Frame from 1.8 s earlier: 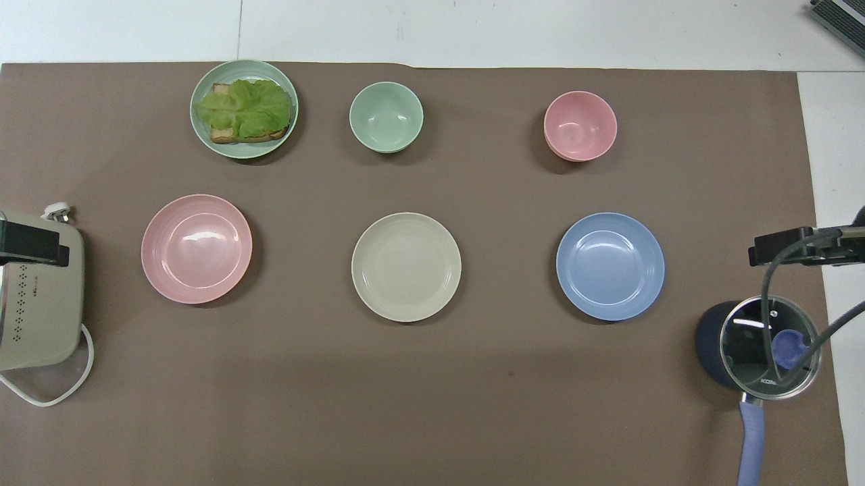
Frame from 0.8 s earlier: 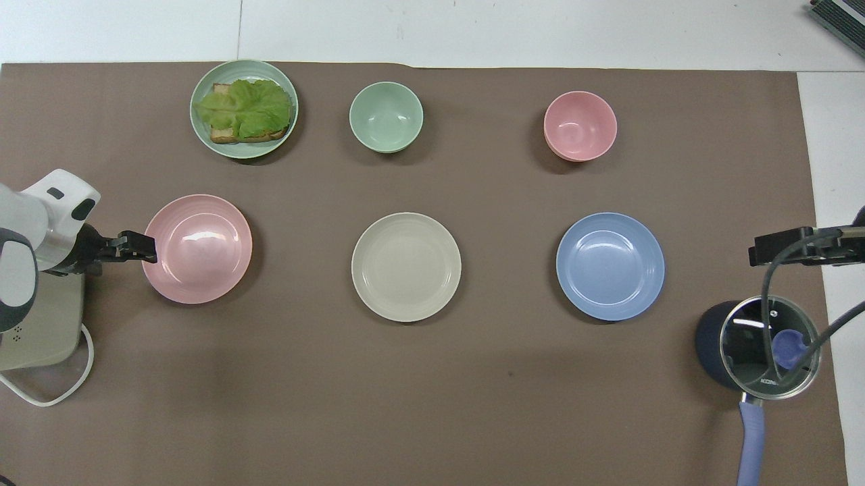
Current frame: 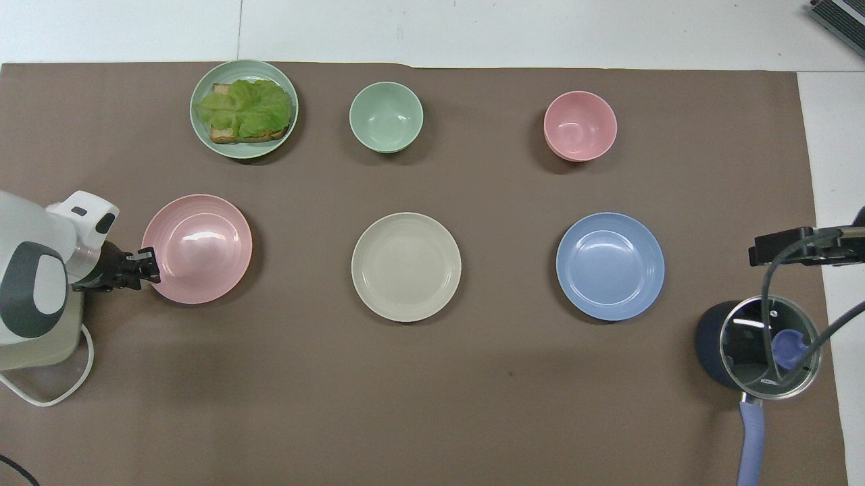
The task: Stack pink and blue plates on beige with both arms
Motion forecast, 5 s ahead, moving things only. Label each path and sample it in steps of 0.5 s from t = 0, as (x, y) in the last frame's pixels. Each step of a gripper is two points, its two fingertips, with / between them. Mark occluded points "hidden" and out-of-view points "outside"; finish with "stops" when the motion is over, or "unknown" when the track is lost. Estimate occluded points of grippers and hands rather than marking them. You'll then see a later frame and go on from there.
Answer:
pink plate: (196, 248) (199, 244) (250, 239) (341, 244) (386, 254) (407, 265) stops
robot's left gripper: (151, 277)/(137, 282) (142, 278)/(140, 279) (173, 248)/(171, 249) (292, 264)/(290, 265) (348, 275)/(346, 275) (360, 263)/(331, 276) (279, 216)/(226, 233) (136, 213)/(64, 223) (63, 238)/outside (57, 242)/outside (42, 236)/outside

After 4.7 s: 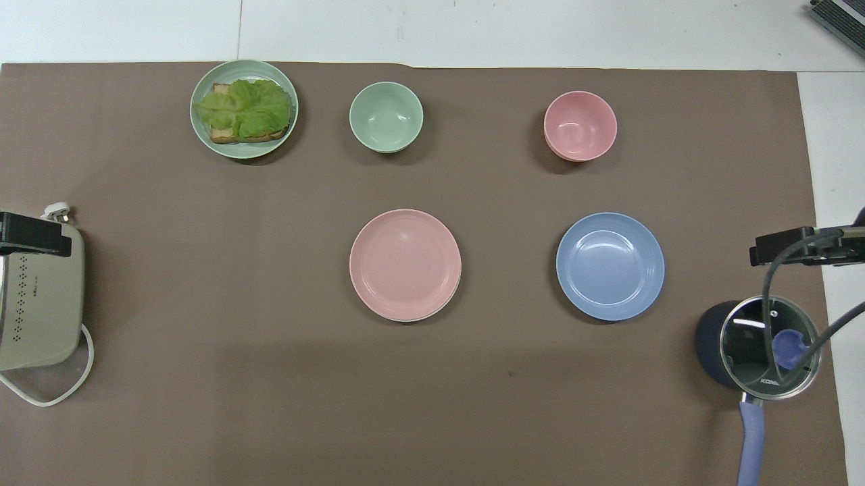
robot's right gripper: (833, 257)/(757, 257) (833, 257)/(757, 257) (828, 254)/(753, 255) (745, 243)/(687, 251) (721, 235)/(666, 243) (719, 236)/(665, 244) (679, 252)/(633, 262) (679, 264)/(635, 273) (659, 271)/(645, 274) (655, 269)/(652, 270) (670, 254)/(668, 254)

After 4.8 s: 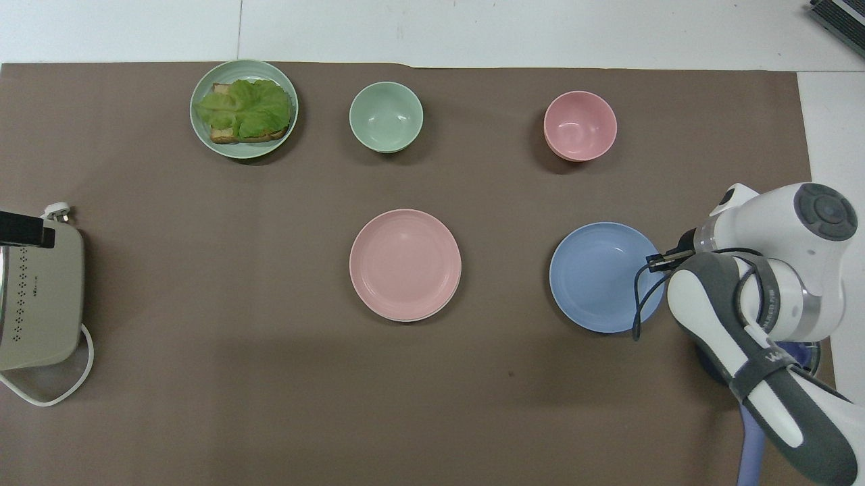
blue plate: (605, 277) (610, 252) (558, 242) (503, 242) (449, 247) (409, 264) stops
robot's right gripper: (665, 258)/(662, 259) (666, 239)/(663, 239) (593, 240)/(590, 240) (567, 241)/(564, 241) (500, 248)/(497, 248) (465, 266)/(463, 266) (464, 269)/(461, 269) (474, 263)/(464, 263) (514, 236)/(467, 234) (610, 211)/(552, 206) (698, 226)/(631, 220)

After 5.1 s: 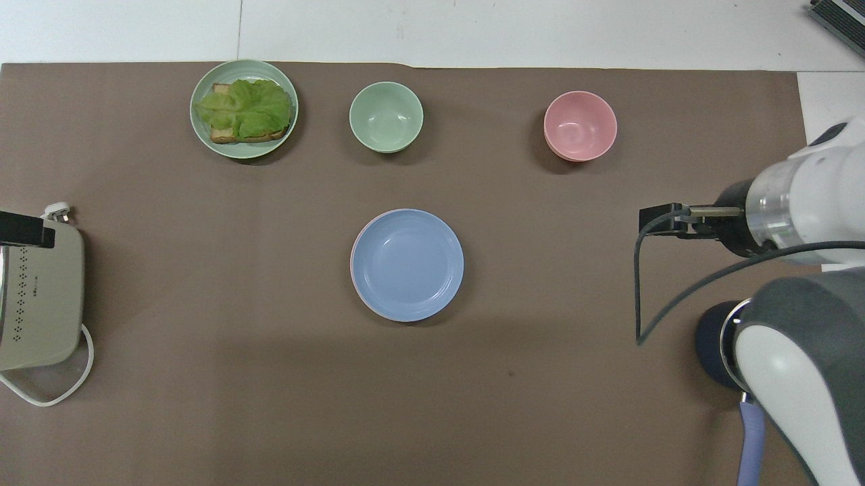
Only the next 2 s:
robot's right gripper: (713, 232)/(644, 227) (778, 250)/(705, 245) (839, 248)/(757, 246) (821, 238)/(743, 238) (821, 238)/(743, 238)

